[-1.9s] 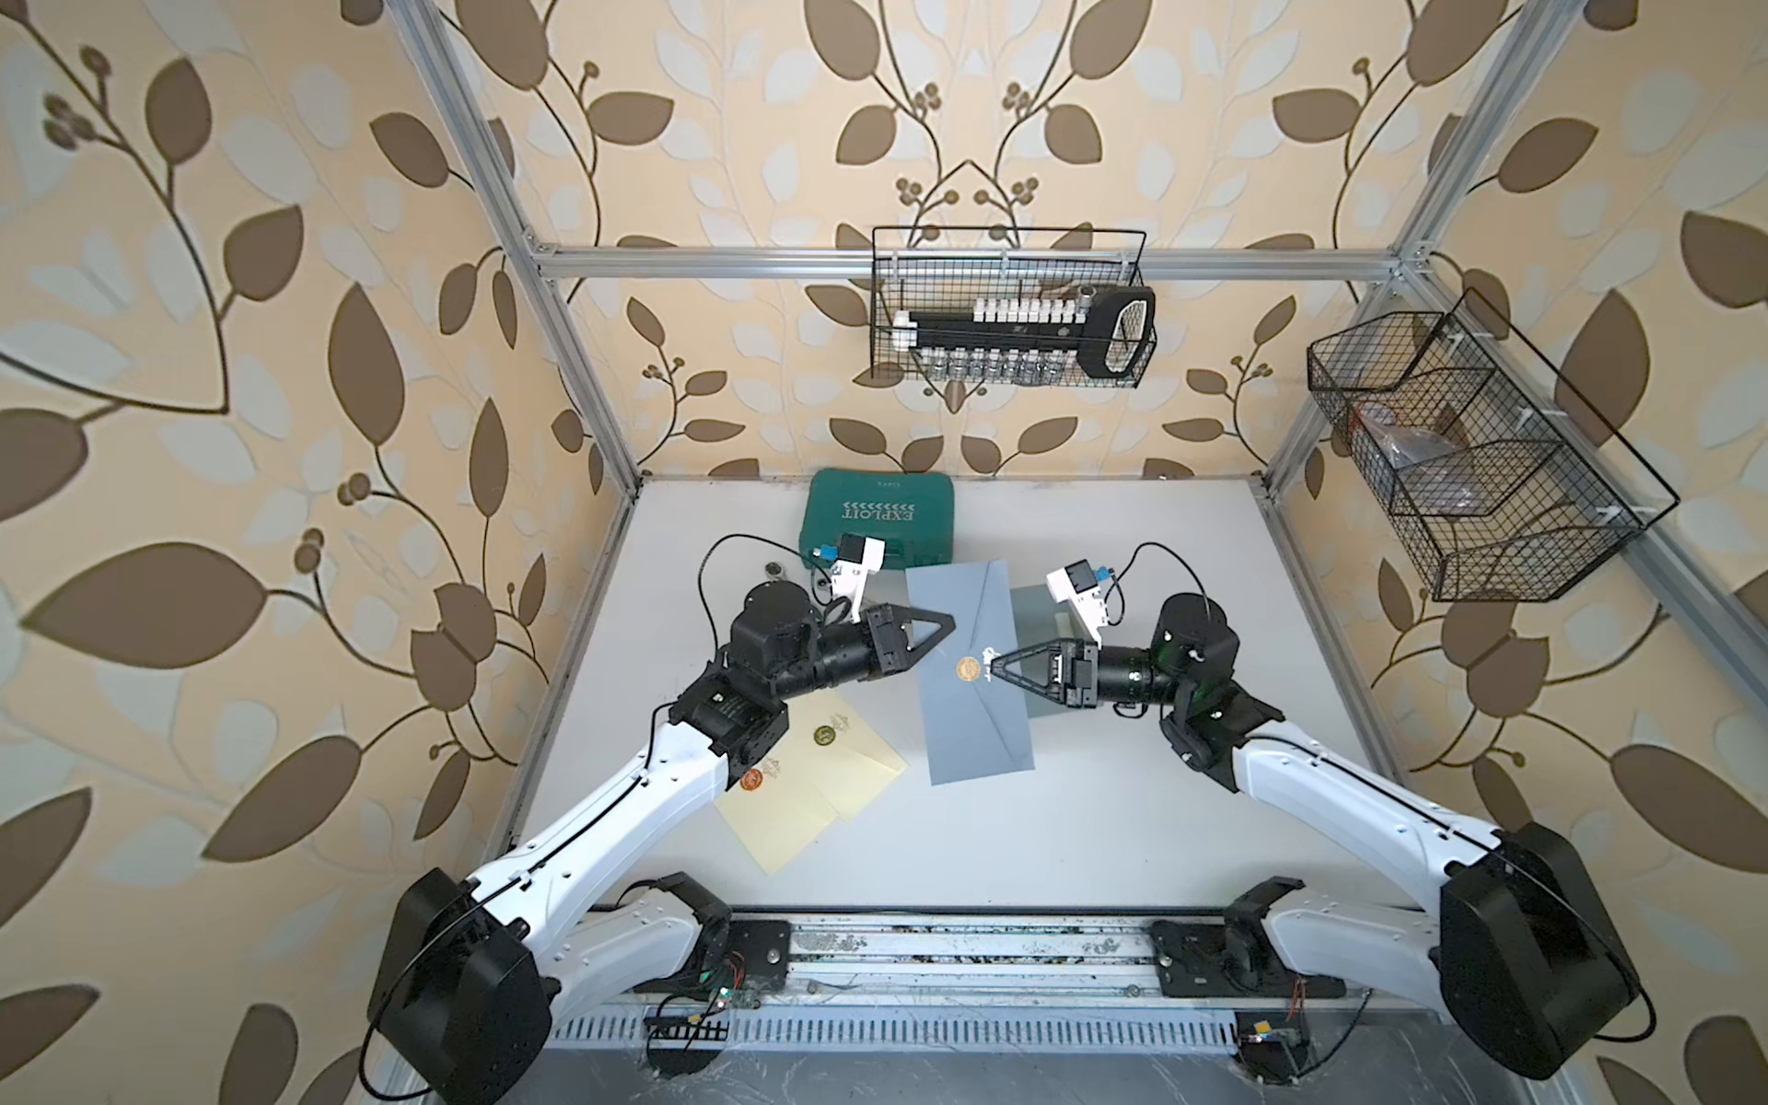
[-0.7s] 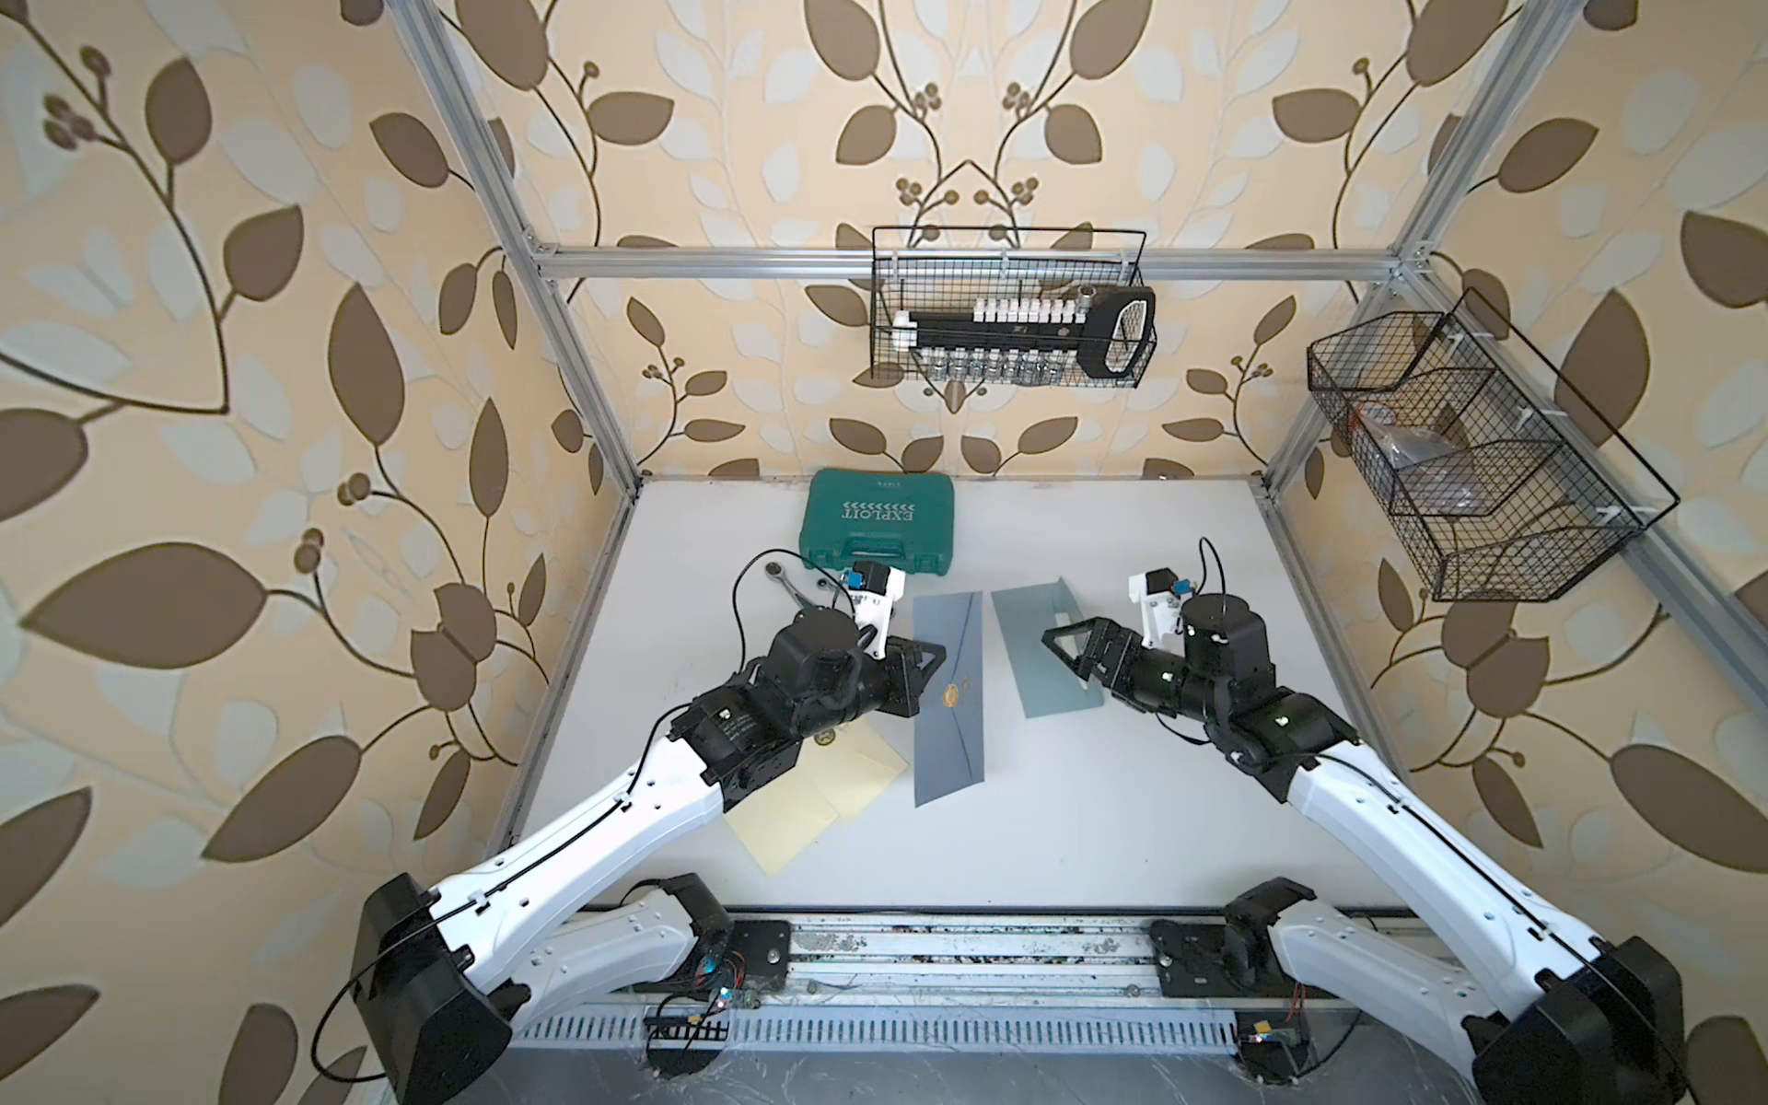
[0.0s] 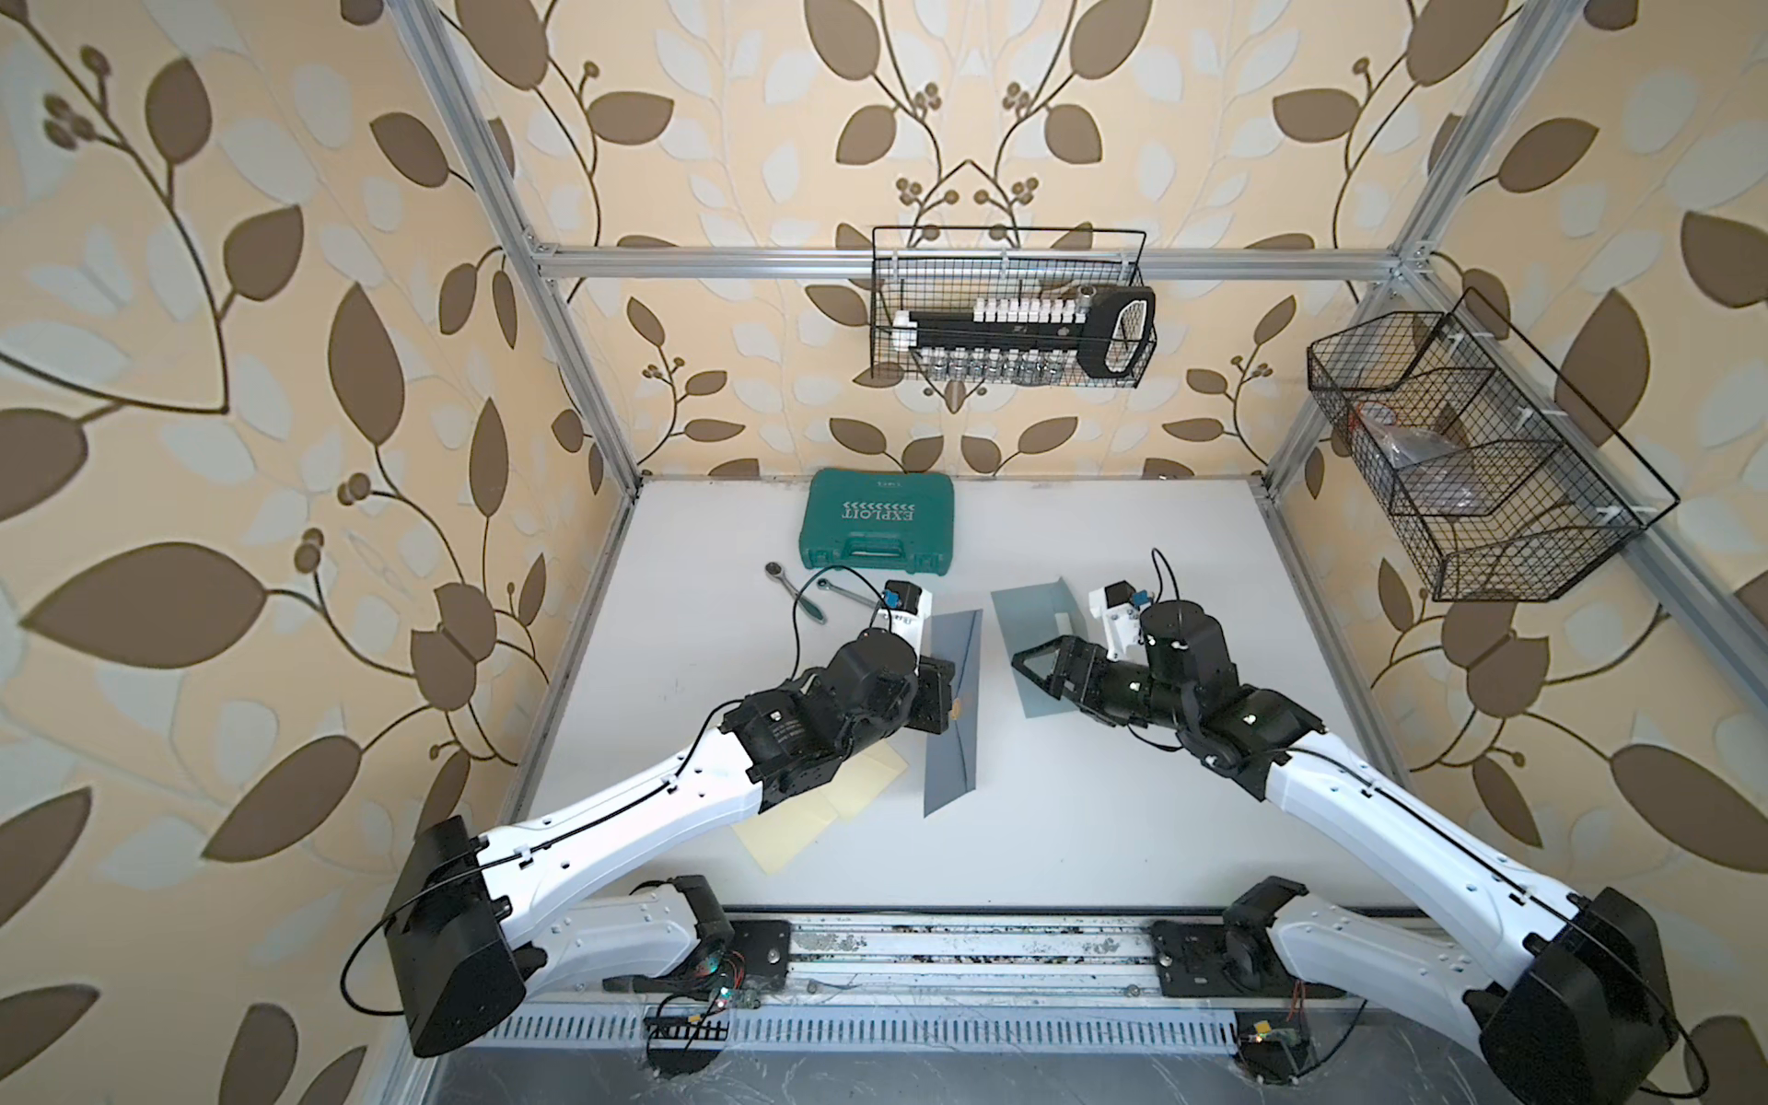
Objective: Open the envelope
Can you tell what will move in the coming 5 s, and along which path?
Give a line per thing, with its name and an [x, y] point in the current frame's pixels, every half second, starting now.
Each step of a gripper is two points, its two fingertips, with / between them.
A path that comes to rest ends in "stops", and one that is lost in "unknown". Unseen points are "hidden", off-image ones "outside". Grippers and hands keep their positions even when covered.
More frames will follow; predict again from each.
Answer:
robot's right gripper: [1015, 661]/[1051, 681] [997, 669]/[1038, 684] [983, 684]/[1025, 698] stops

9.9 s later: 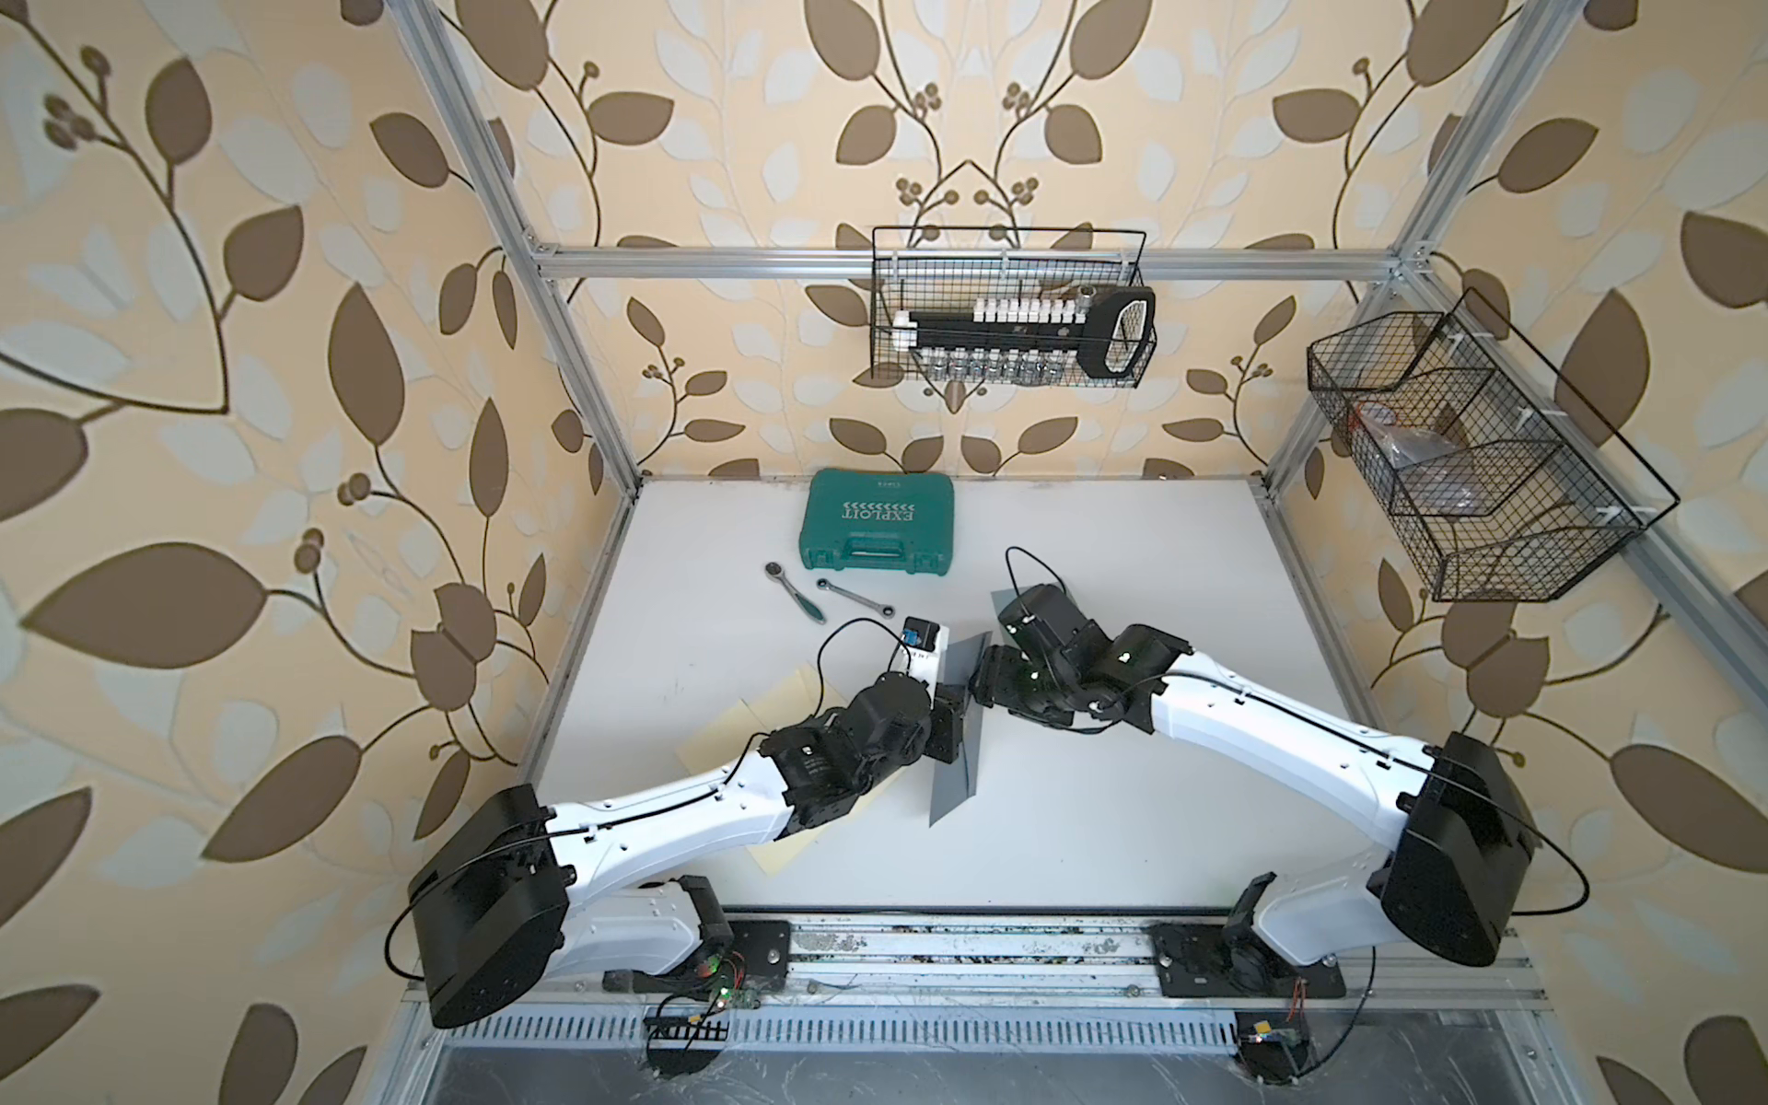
gray envelope with gold seal: [956, 727] [956, 727] [956, 727] [956, 729] [956, 732] [956, 732] [956, 732] [960, 732] [962, 725] [949, 691] [936, 656]
robot's left gripper: [961, 691]/[962, 692] [960, 692]/[962, 692] [960, 692]/[962, 693] [960, 694]/[962, 695] [960, 696]/[962, 696] [960, 696]/[961, 696] [960, 696]/[962, 696] [962, 698]/[964, 698] [962, 697]/[963, 698] [954, 686]/[956, 686] [911, 611]/[912, 610]

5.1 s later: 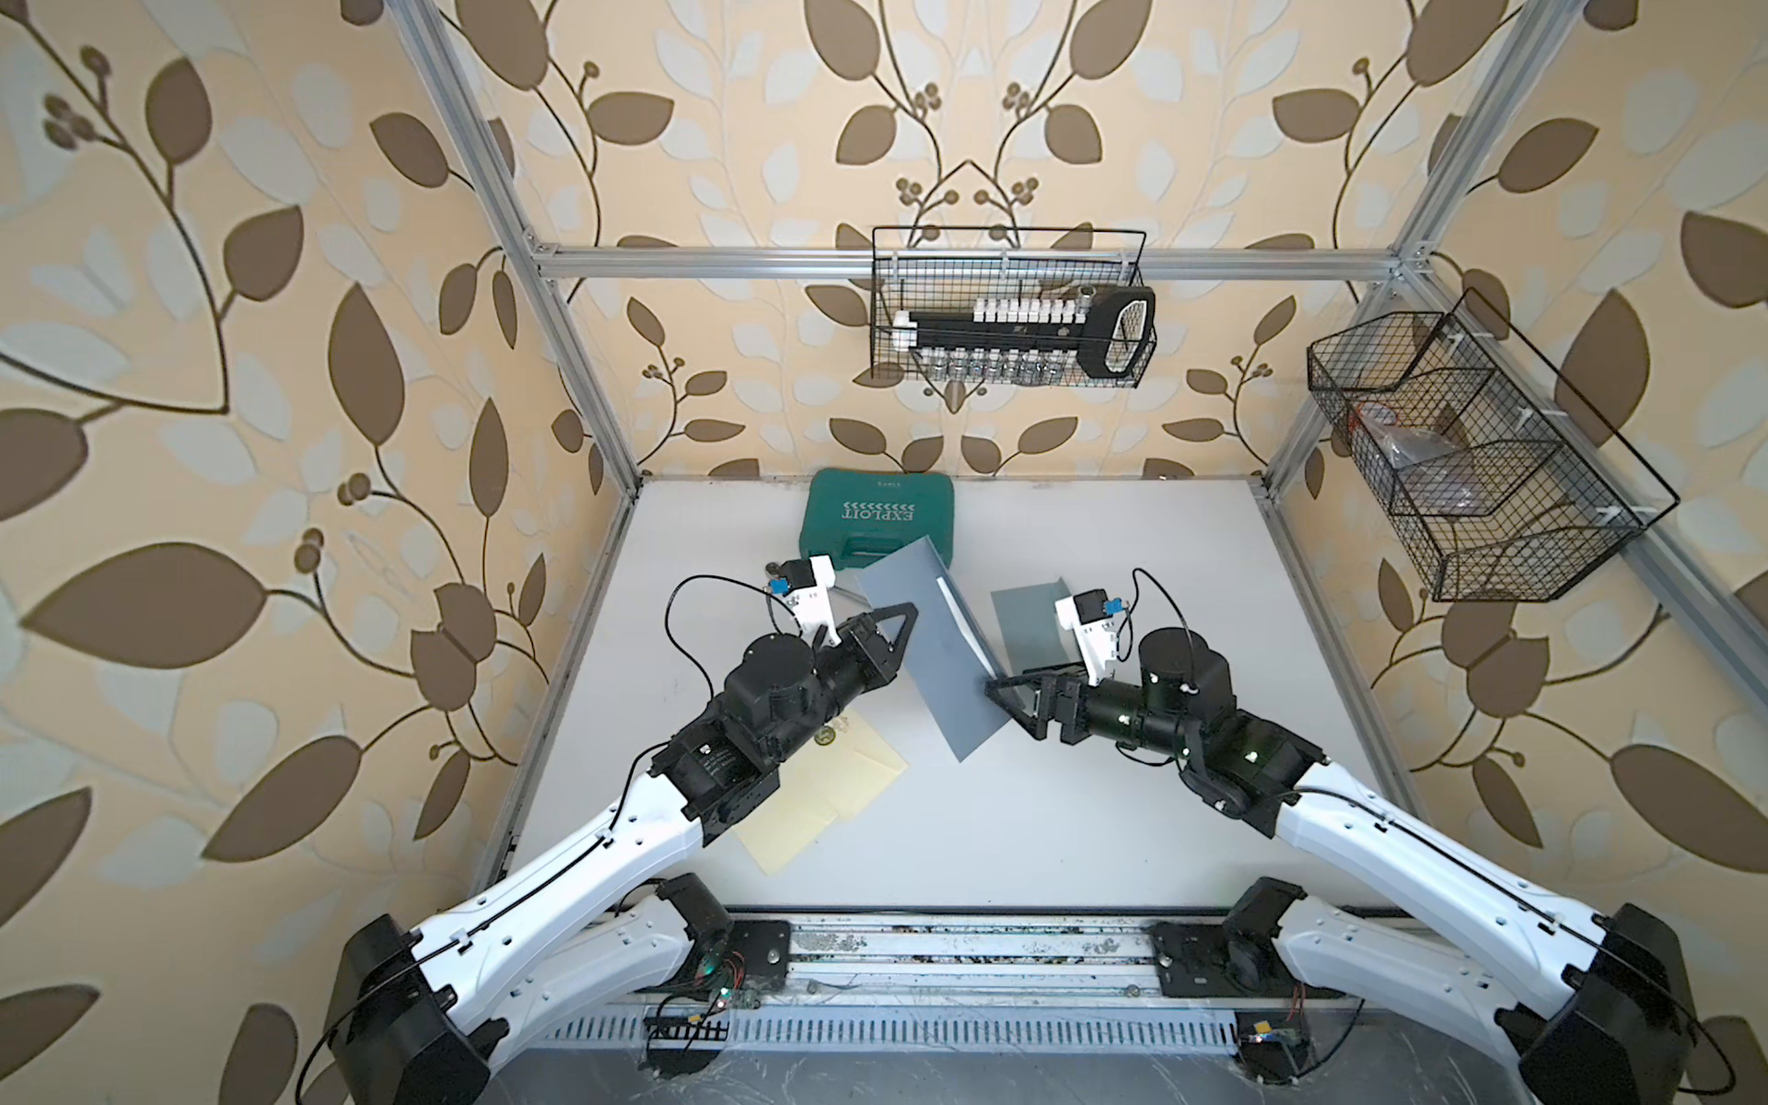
gray envelope with gold seal: [934, 649] [946, 650] [956, 646] [956, 648] [967, 648] [1022, 626] [1129, 604] [1179, 609] [1151, 621] stops
robot's left gripper: [912, 610]/[913, 609] [919, 611]/[920, 610] [919, 611]/[920, 610] [919, 610]/[920, 610] [908, 623]/[918, 617] [877, 655]/[910, 633] [877, 661]/[915, 638] [874, 664]/[915, 644] [865, 661]/[907, 643] [861, 662]/[904, 647] [847, 676]/[898, 655]
robot's right gripper: [988, 688]/[1021, 678] [990, 676]/[1013, 675] [1008, 663]/[1018, 667] [1007, 663]/[1010, 665] [1013, 669]/[1014, 669] [1052, 660]/[1054, 660] [1163, 601]/[1165, 602] [1192, 616]/[1195, 617] [1176, 650]/[1178, 651] [1180, 654]/[1191, 661] [1188, 618]/[1222, 649]

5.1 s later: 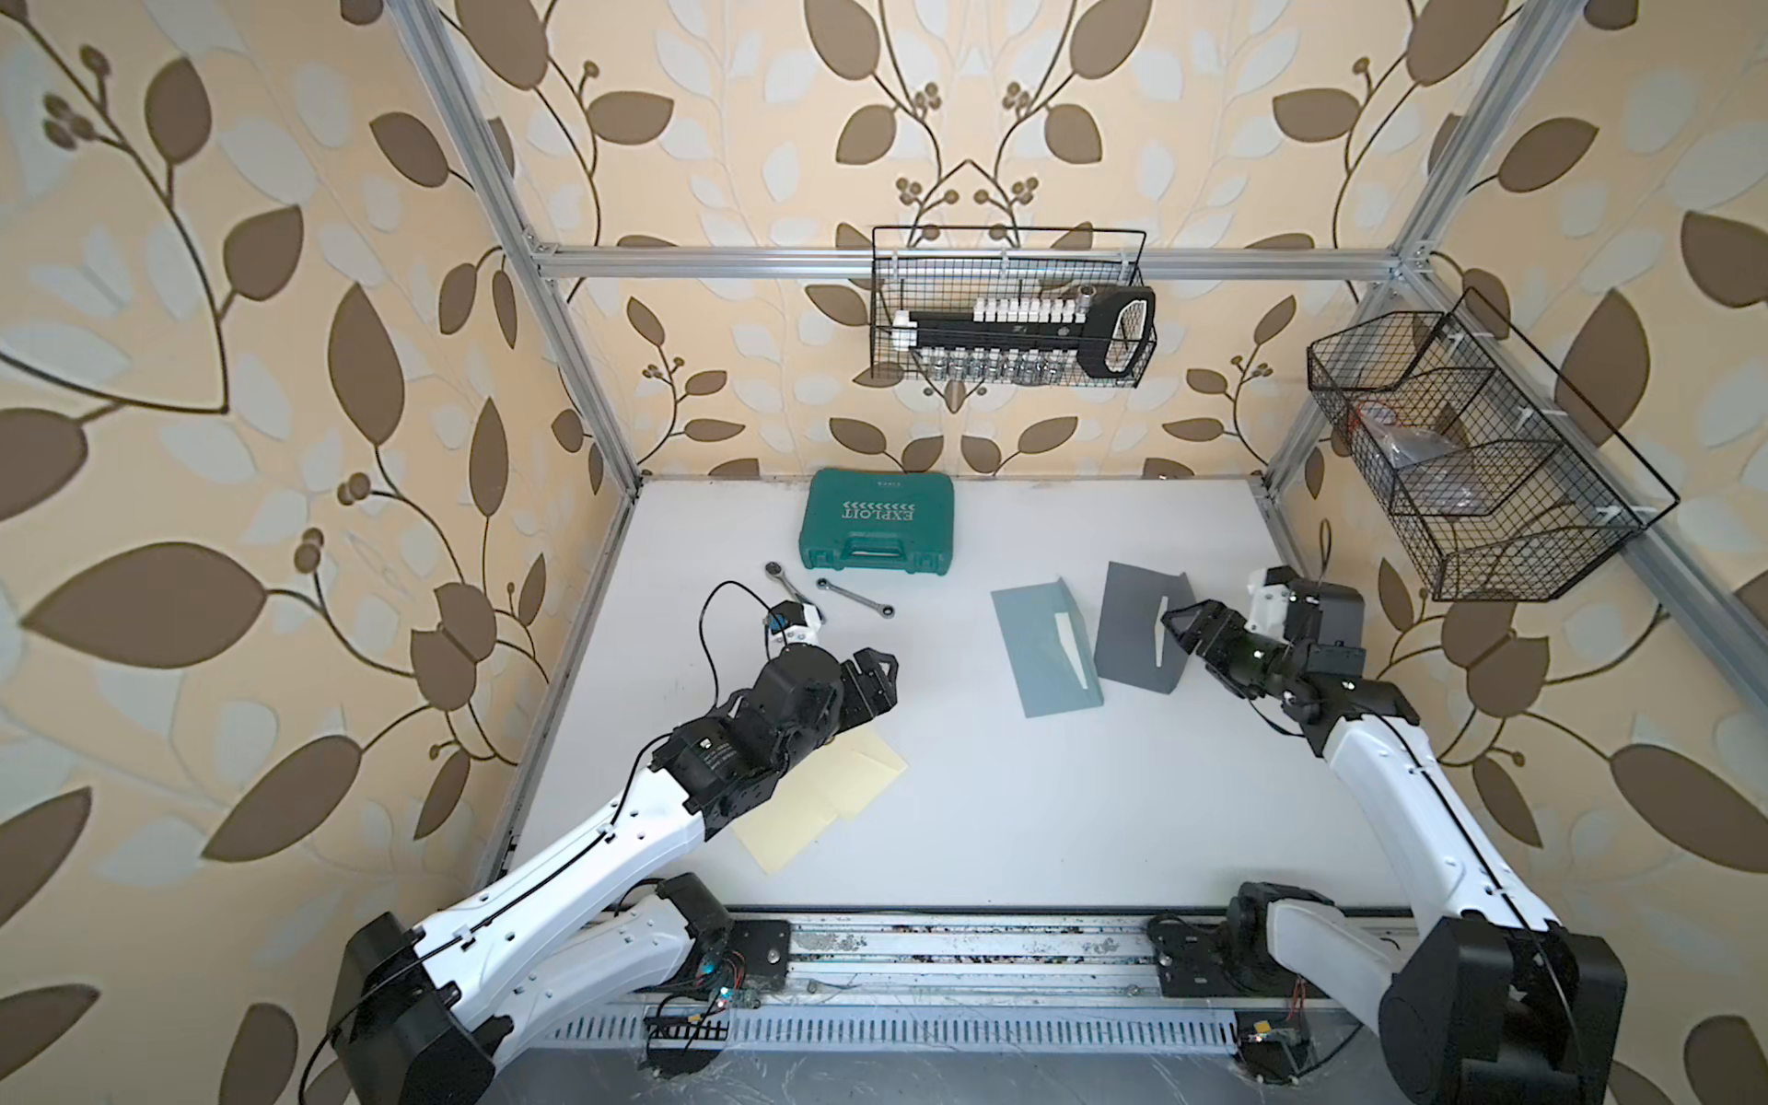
cream envelope with green seal: [826, 743] [826, 743] [826, 743] [826, 743] [845, 735] [887, 735] [883, 737] [878, 742] [873, 749] [873, 746] [903, 738]
robot's left gripper: [840, 685]/[892, 662] [776, 730]/[825, 681] [802, 766]/[851, 716] [819, 767]/[868, 722] [842, 755]/[894, 722] [880, 752]/[938, 734] [832, 747]/[887, 714] [832, 752]/[883, 713] [830, 765]/[881, 726] [839, 759]/[890, 720] [870, 742]/[921, 710]
robot's right gripper: [1163, 617]/[1196, 646] [966, 695]/[1004, 700] [894, 740]/[934, 737] [892, 750]/[932, 751] [912, 737]/[953, 742] [951, 719]/[989, 729] [919, 699]/[953, 705] [907, 721]/[939, 726] [910, 753]/[941, 756] [915, 728]/[945, 734] [933, 748]/[962, 757]

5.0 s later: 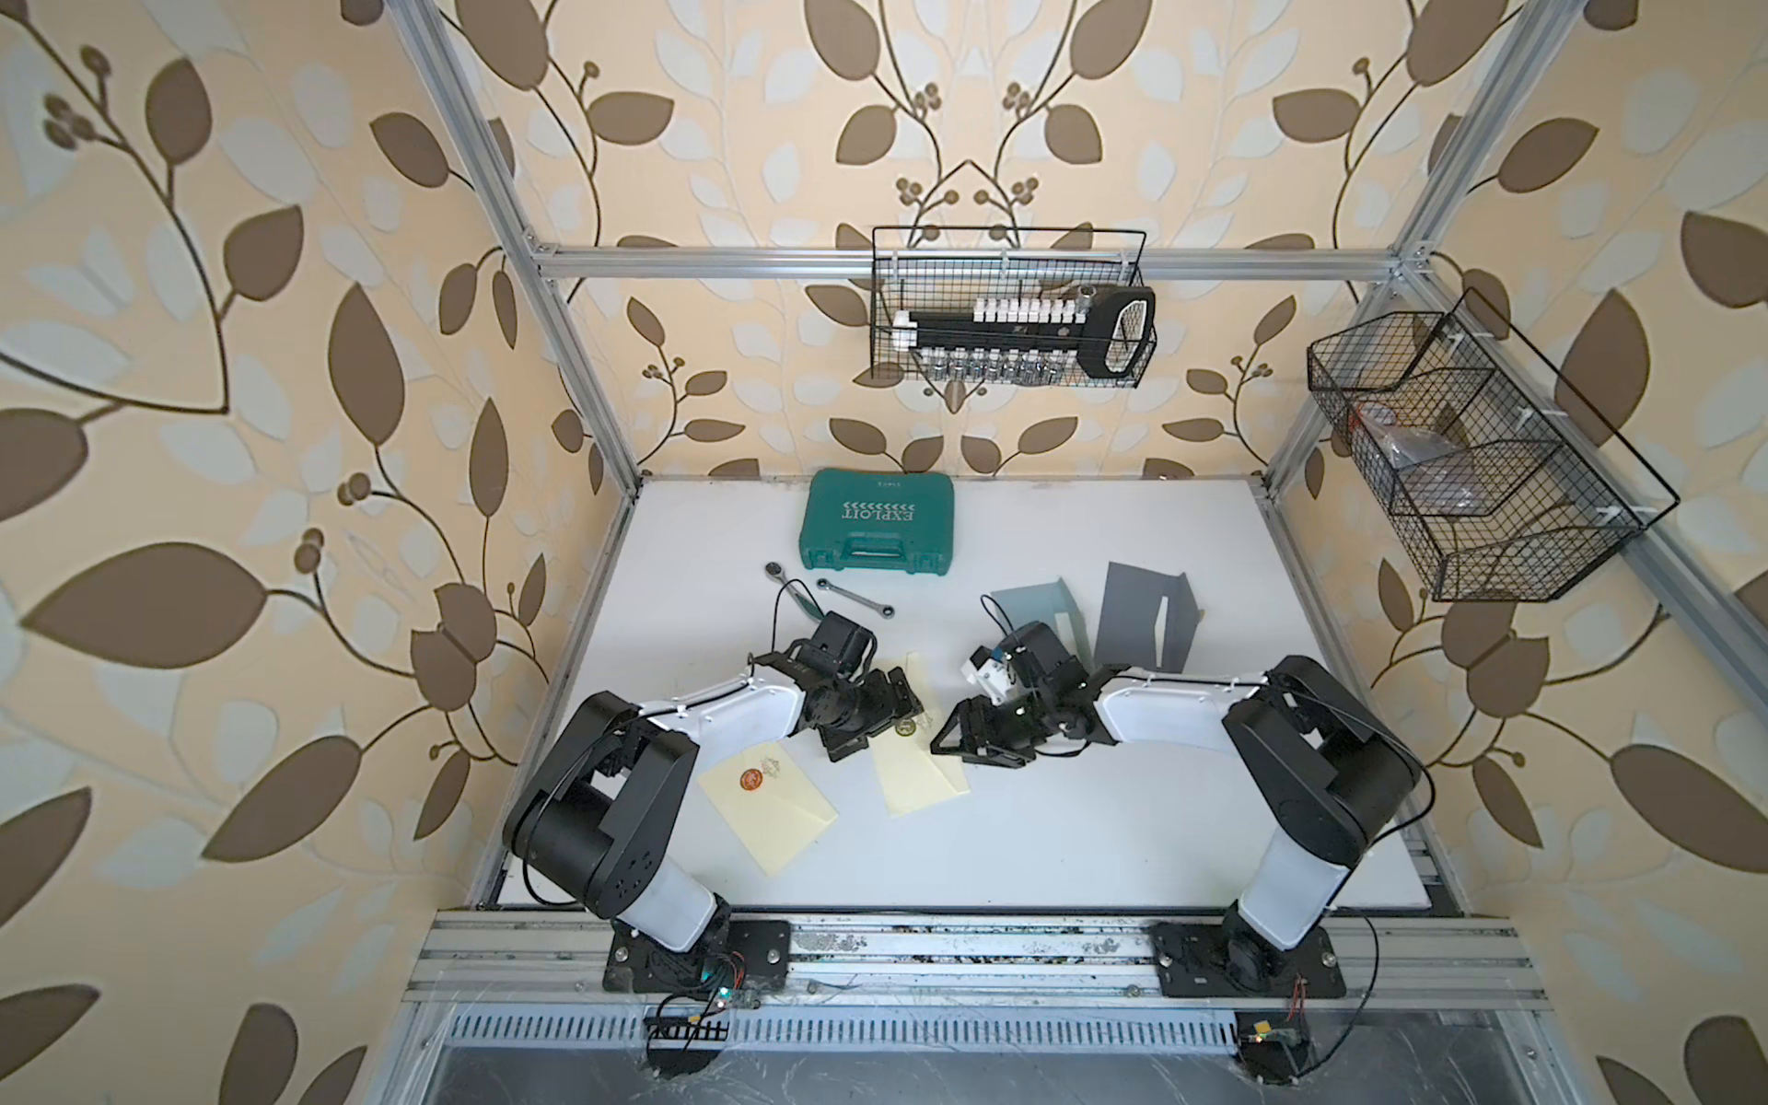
robot's left gripper: [870, 742]/[921, 710] [872, 746]/[926, 717] [890, 746]/[939, 722] [891, 748]/[938, 726] [894, 748]/[934, 728] [894, 750]/[928, 733] [892, 748]/[925, 731] [897, 762]/[931, 744] [904, 781]/[940, 764] [903, 803]/[939, 787] [897, 813]/[934, 798]

